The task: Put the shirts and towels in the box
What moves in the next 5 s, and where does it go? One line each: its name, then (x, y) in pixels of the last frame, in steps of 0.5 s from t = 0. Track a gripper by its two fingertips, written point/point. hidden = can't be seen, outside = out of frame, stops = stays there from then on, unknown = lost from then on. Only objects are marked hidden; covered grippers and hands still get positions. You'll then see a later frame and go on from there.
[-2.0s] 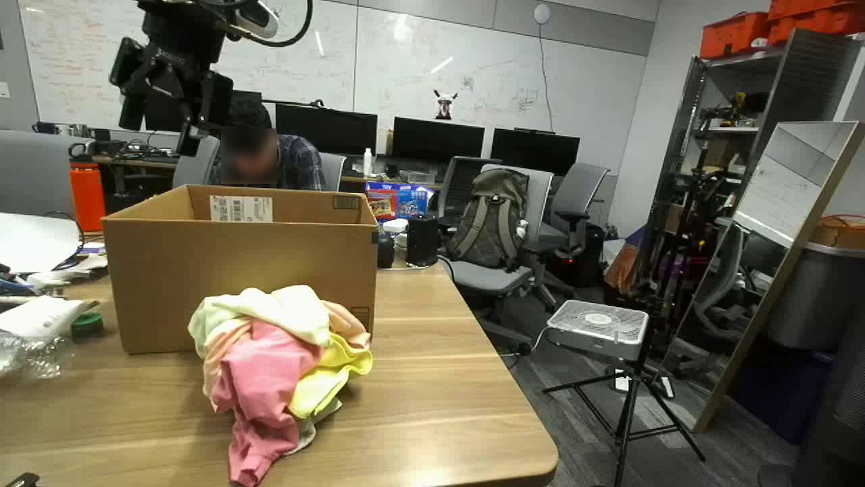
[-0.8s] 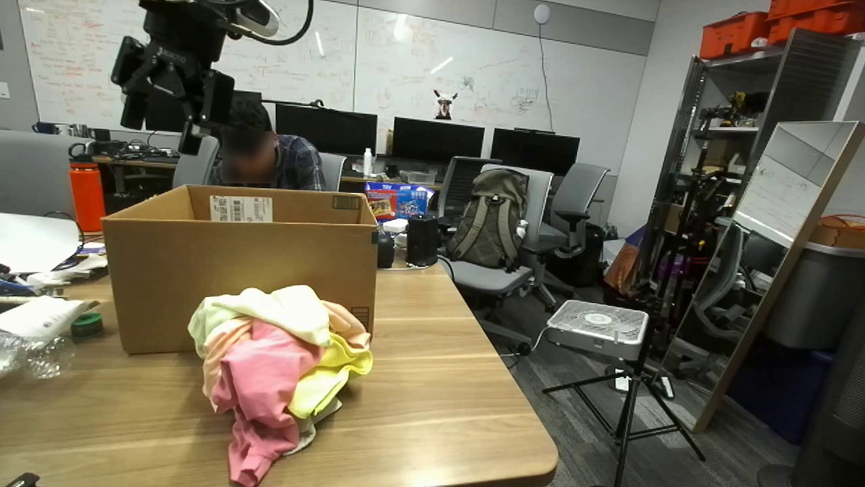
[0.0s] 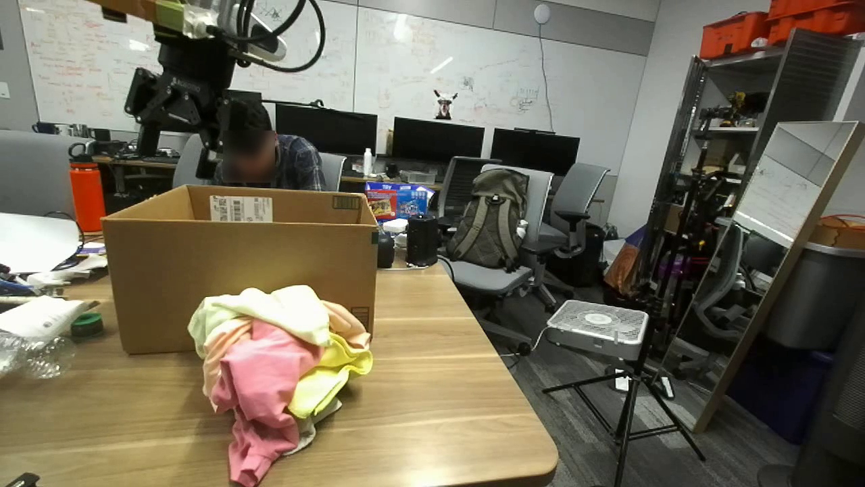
gripper: (206, 180)/(151, 160) (230, 217)/(175, 200) (252, 248)/(197, 233) (249, 270)/(191, 255) (242, 289)/(184, 271) (269, 287)/(219, 274) (293, 287)/(243, 280) (302, 300)/(249, 296) (283, 317)/(228, 313) (277, 326)/(228, 321) (258, 319)/(240, 317)

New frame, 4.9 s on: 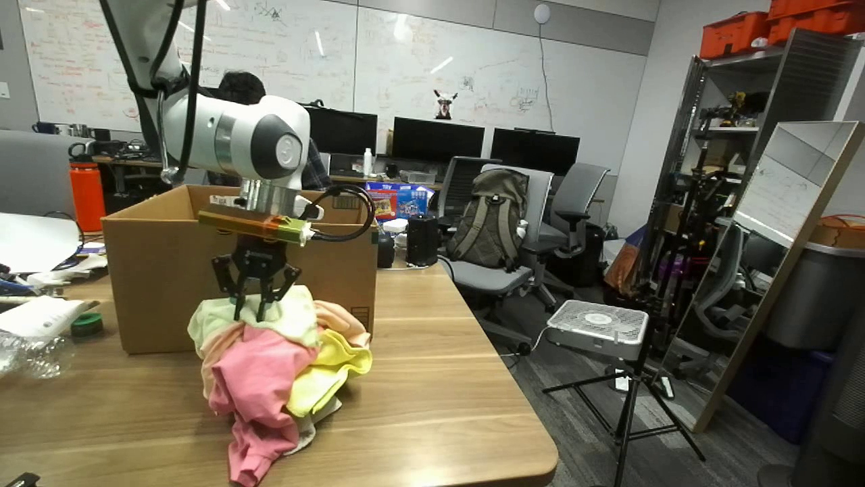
light green towel: (254, 317) (248, 304) (238, 274) (229, 238) (200, 189) (159, 158) (148, 155) (191, 153) hidden hidden hidden
gripper: (261, 322)/(239, 319) (242, 279)/(241, 278) (238, 220)/(237, 219) (223, 159)/(223, 159) (176, 87)/(175, 87) (111, 59)/(110, 58) (118, 70)/(117, 70) (200, 89)/(199, 87) (205, 110)/(191, 94) (215, 141)/(185, 127) (235, 184)/(192, 174)

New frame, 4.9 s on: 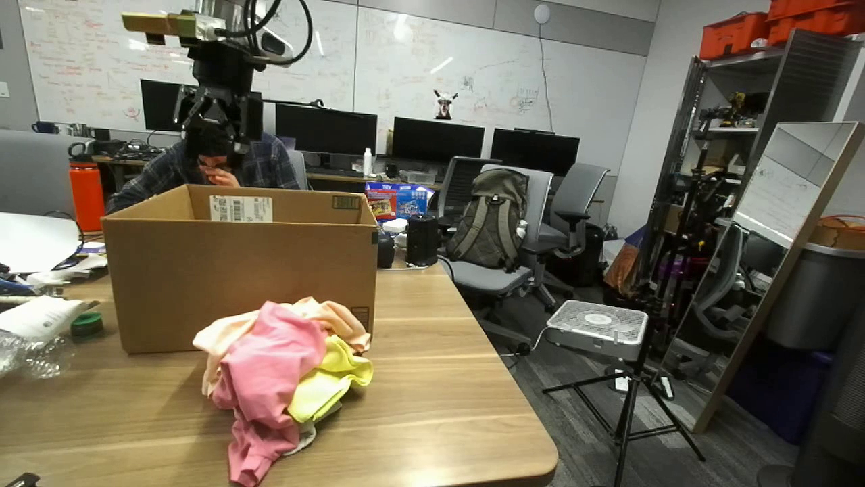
gripper: (235, 170)/(194, 161) (230, 225)/(183, 213) (219, 261)/(179, 241) (241, 278)/(209, 254) (237, 296)/(204, 271) (252, 306)/(217, 280) (270, 319)/(234, 294) (272, 336)/(232, 313) (276, 354)/(234, 332) (287, 351)/(245, 331) (288, 348)/(265, 338)

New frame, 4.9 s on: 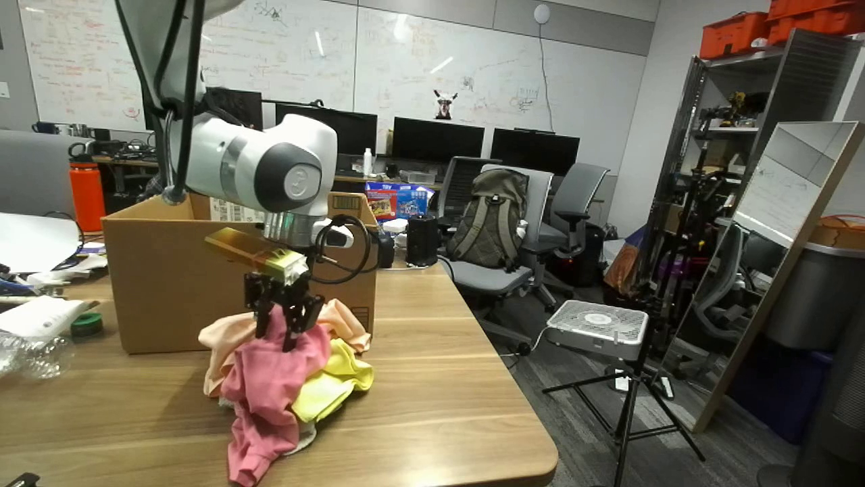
pink shirt: (270, 387) (262, 383) (250, 370) (224, 305) (221, 243) (174, 182) (172, 159) (207, 169) (243, 180) hidden hidden
gripper: (289, 349)/(262, 337) (279, 345)/(275, 343) (268, 314)/(265, 312) (248, 229)/(247, 227) (237, 166)/(236, 163) (177, 91)/(175, 87) (142, 73)/(139, 69) (198, 108)/(196, 105) (258, 124)/(257, 122) (280, 148)/(273, 138) (261, 171)/(243, 152)

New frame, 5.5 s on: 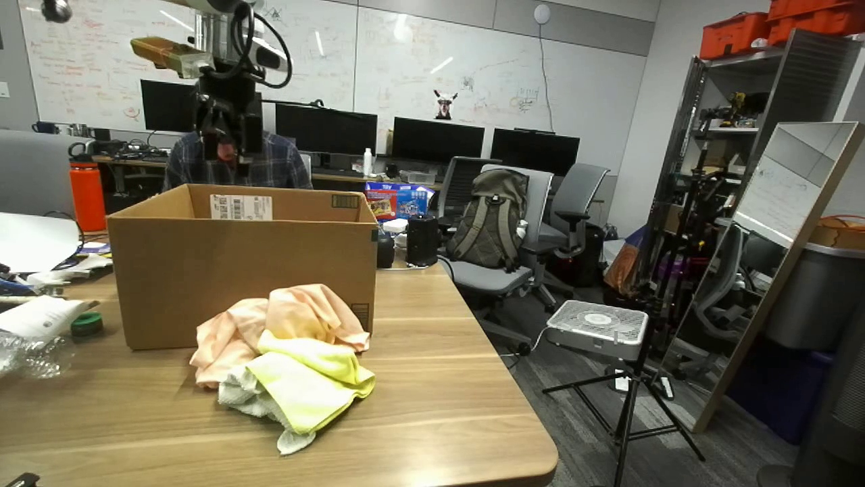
gripper: (242, 177)/(212, 162) (246, 198)/(199, 188) (262, 220)/(200, 221) (266, 234)/(204, 235) (276, 258)/(218, 255) (279, 285)/(223, 283) (262, 301)/(206, 299) (267, 302)/(214, 302) (284, 298)/(233, 302) (293, 307)/(242, 315) (277, 326)/(224, 333)

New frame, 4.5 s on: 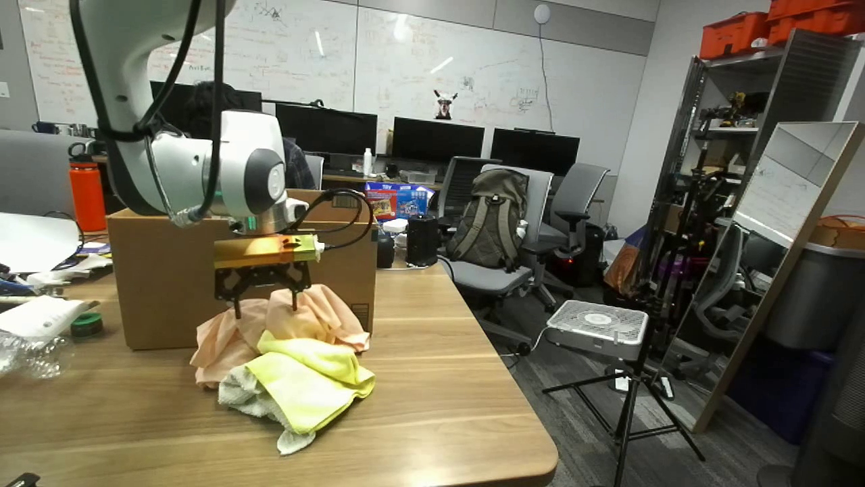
peach shirt: (277, 333) (277, 335) (277, 333) (278, 334) (281, 336) (283, 336) (283, 324) (285, 291) (253, 253) (170, 223) (119, 196)
gripper: (292, 308)/(241, 316) (276, 326)/(223, 333) (278, 311)/(229, 309) (297, 309)/(250, 308) (317, 316)/(281, 320) (306, 319)/(298, 320) (288, 299)/(286, 299) (286, 235)/(284, 234) (251, 185)/(249, 183) (159, 143)/(156, 142) (94, 106)/(91, 104)

